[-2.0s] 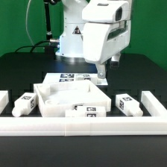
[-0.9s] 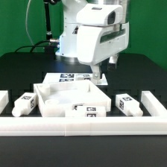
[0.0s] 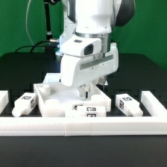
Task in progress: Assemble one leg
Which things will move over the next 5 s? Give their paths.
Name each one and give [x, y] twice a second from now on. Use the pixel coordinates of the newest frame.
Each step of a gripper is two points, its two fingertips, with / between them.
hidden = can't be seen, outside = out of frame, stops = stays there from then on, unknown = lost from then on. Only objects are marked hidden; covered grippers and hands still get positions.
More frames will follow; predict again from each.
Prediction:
white square tabletop: [72, 99] [75, 101] [77, 102] [85, 102] [84, 102] [82, 102] [82, 103] [81, 104] stops
white table leg: [25, 104] [20, 106] [18, 107] stops
white table leg: [87, 113] [114, 113] [124, 113] [129, 114] [134, 115] [140, 116] [142, 116] stops
white table leg: [128, 105] [133, 104] [135, 103] [141, 105] [142, 104] stops
gripper: [85, 98]/[99, 91] [92, 96]/[97, 93] [96, 95]/[97, 94] [106, 95]/[108, 95] [104, 93]/[105, 93] [98, 94]/[98, 93] [93, 94]/[94, 93] [88, 95]/[88, 94] [87, 97]/[88, 93] [84, 77]/[88, 70] [79, 68]/[85, 63]

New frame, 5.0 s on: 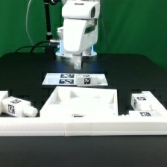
gripper: [79, 68]/[85, 63] [66, 66]/[83, 63] [63, 69]/[84, 67] [58, 68]/[80, 68] [59, 68]/[79, 69] [63, 69]/[76, 71] [70, 70]/[77, 75] [67, 71]/[75, 75] [74, 69]/[80, 75] [76, 70]/[81, 77] [76, 73]/[83, 81]

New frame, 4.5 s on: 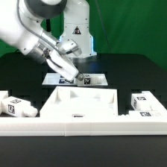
white table leg: [89, 80] [89, 80] [89, 80] [89, 77] [89, 66] [91, 60] [93, 61] [99, 64] [115, 66] [111, 70] [110, 71]
gripper: [76, 70]/[81, 77] [76, 73]/[83, 81] [79, 75]/[85, 82] [80, 76]/[83, 79] [81, 54]/[85, 56] [81, 59]/[86, 60] [87, 54]/[92, 54] [94, 55]/[103, 55] [111, 56]/[121, 55] [107, 61]/[119, 60] [103, 62]/[115, 62]

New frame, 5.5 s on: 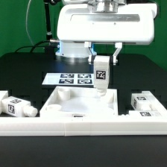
white table leg: [102, 75] [105, 80] [105, 88] [108, 89] [109, 89] [110, 89] [109, 94] [107, 96] stops
gripper: [96, 64]/[109, 64] [100, 69]/[114, 69] [100, 76]/[114, 77] [102, 77]/[116, 78] [102, 77]/[117, 78] [104, 77]/[118, 78] [103, 81]/[117, 82] [101, 84]/[115, 85] [91, 78]/[121, 80] [88, 77]/[119, 80] [86, 78]/[117, 81]

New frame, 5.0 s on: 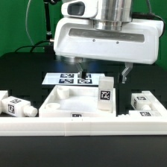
gripper: [86, 78]/[117, 81] [92, 81]/[123, 84] [100, 82]/[114, 83] [99, 81]/[112, 84] [104, 81]/[113, 85] [102, 80]/[115, 87] [96, 80]/[121, 87] [92, 82]/[124, 86] [93, 83]/[121, 85] [99, 84]/[113, 85] [99, 83]/[111, 86]

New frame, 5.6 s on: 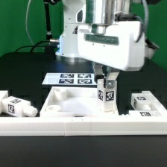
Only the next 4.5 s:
gripper: [101, 84]/[108, 87] [105, 85]/[105, 87] [103, 82]/[112, 89] [98, 83]/[120, 89] [94, 84]/[124, 88] [94, 85]/[121, 87] [101, 85]/[114, 87] [102, 85]/[112, 87] [103, 85]/[108, 88] [100, 82]/[119, 87]

